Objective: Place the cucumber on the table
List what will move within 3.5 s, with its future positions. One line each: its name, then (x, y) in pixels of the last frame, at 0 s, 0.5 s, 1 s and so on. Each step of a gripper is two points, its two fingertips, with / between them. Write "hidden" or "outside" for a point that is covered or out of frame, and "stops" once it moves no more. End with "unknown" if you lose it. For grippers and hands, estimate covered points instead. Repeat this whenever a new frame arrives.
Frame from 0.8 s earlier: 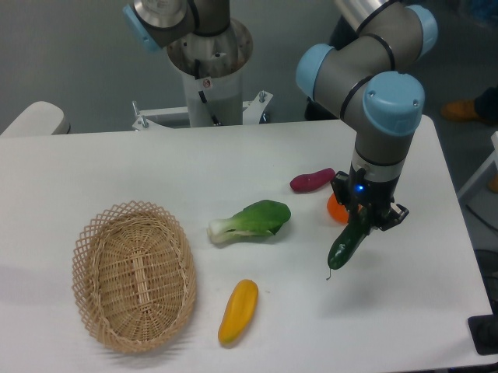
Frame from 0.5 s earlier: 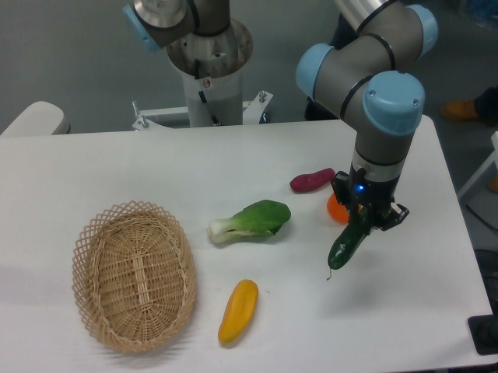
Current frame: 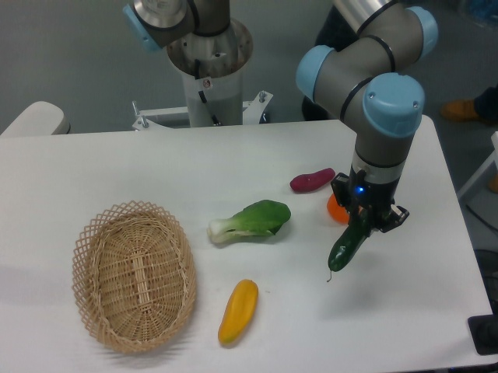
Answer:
dark green cucumber: (349, 240) (345, 264) (342, 288) (336, 289) stops
gripper: (366, 230)/(358, 225) (361, 243)/(353, 238) (355, 278)/(347, 273) (346, 281)/(339, 276) (349, 282)/(334, 272) (379, 279)/(338, 257) (415, 258)/(368, 238) (442, 223)/(401, 197)

